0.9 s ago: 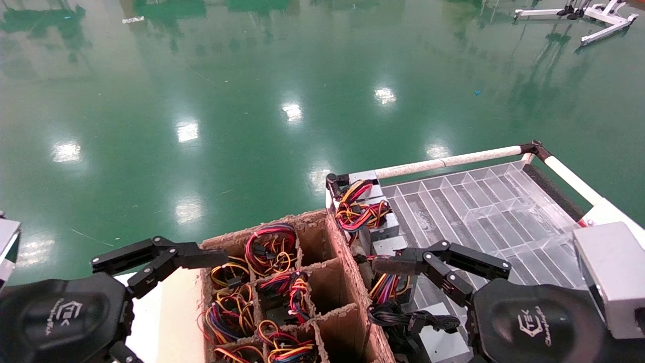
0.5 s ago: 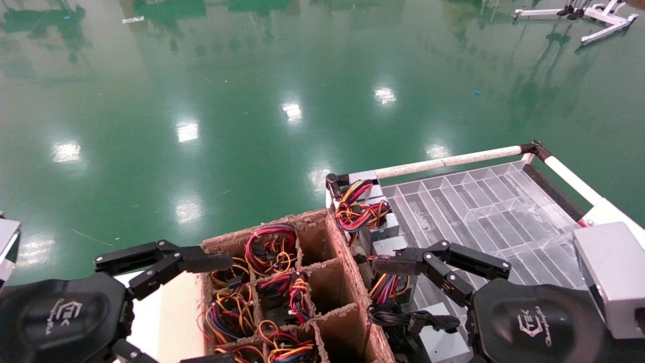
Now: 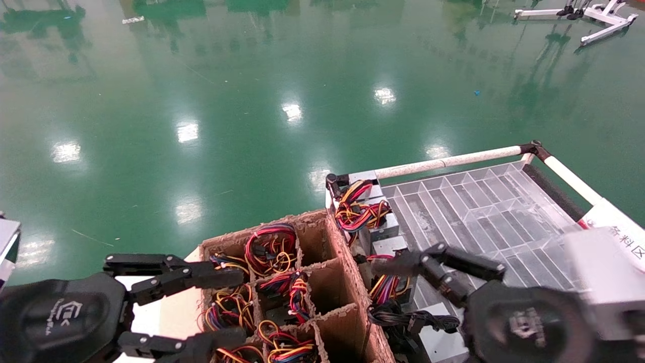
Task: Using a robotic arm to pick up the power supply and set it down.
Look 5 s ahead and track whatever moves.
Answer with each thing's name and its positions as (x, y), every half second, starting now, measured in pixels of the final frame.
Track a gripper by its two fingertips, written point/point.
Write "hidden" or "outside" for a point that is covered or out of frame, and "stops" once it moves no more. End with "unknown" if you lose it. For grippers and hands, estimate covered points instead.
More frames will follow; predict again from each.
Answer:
grey power supply with coloured wires: hidden hidden hidden hidden hidden hidden (316, 319) (373, 139) (434, 132) (443, 143) (418, 156)
left gripper: (244, 276)/(246, 336) (249, 294)/(249, 312) (247, 298)/(248, 309) (247, 299)/(248, 308) (246, 289)/(248, 319) (240, 272)/(242, 344) (231, 259)/(231, 361) (228, 256)/(220, 362) stops
right gripper: (370, 266)/(375, 362) (322, 334)/(335, 362) (307, 355)/(320, 362) (306, 362)/(314, 362) (312, 362)/(314, 362) (308, 362)/(310, 362) (317, 258)/(318, 271) (385, 53)/(386, 69) (437, 58)/(439, 66) (450, 80)/(450, 86) (420, 99)/(421, 105)

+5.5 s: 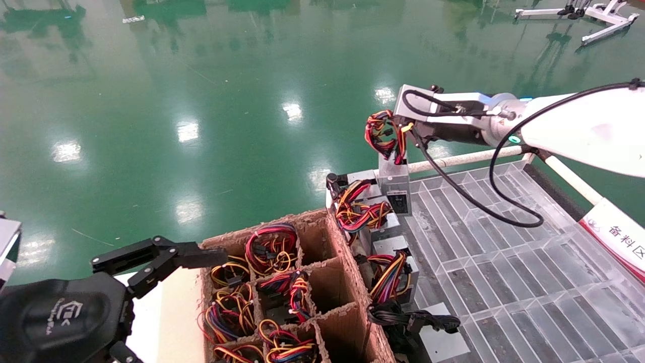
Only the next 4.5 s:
grey power supply with coloured wires: (392, 169) (394, 174) (396, 179) (394, 181) (395, 187) stops
right gripper: (390, 119)/(391, 125) (394, 124)/(395, 130) (398, 129)/(399, 135) (397, 130)/(398, 139) (412, 115)/(396, 137) (410, 104)/(383, 137) (400, 113)/(367, 154) (392, 137)/(361, 187) (380, 198)/(363, 265) (369, 290)/(377, 362)

